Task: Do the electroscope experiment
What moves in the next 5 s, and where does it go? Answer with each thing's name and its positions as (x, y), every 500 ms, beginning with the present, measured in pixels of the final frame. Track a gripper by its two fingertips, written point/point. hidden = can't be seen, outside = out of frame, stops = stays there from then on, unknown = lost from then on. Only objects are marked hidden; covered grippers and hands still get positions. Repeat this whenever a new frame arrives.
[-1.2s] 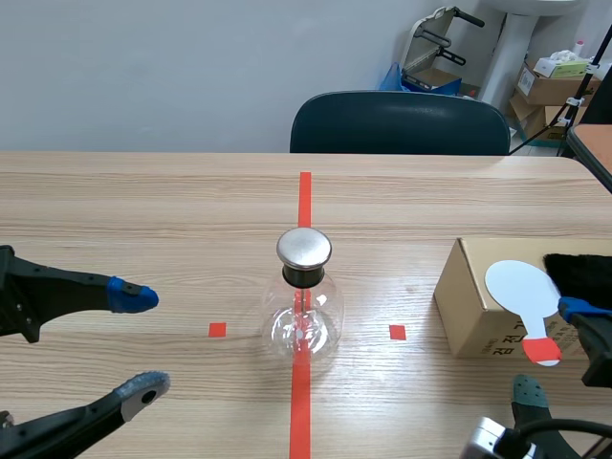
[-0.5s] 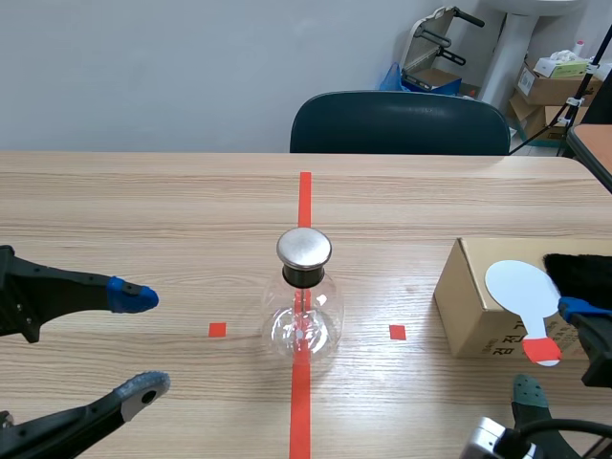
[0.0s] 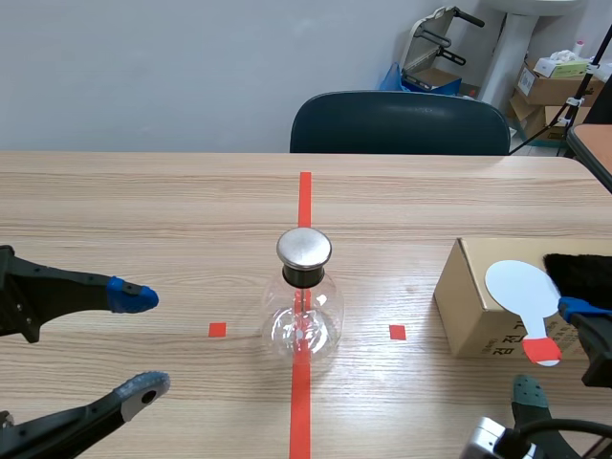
robot's left gripper: (156, 316)/(165, 382) (156, 316)/(165, 382) (156, 316)/(165, 382) (181, 262)/(207, 301) (105, 184)/(143, 204) (32, 200)/(76, 221) (30, 244)/(78, 275) (35, 247)/(81, 275) (25, 237)/(72, 262) stops
robot's right gripper: (521, 372)/(570, 305) (521, 372)/(570, 305) (563, 416)/outside (564, 297)/outside (462, 191)/(560, 133) (402, 211)/(486, 158) (391, 246)/(472, 189) stops

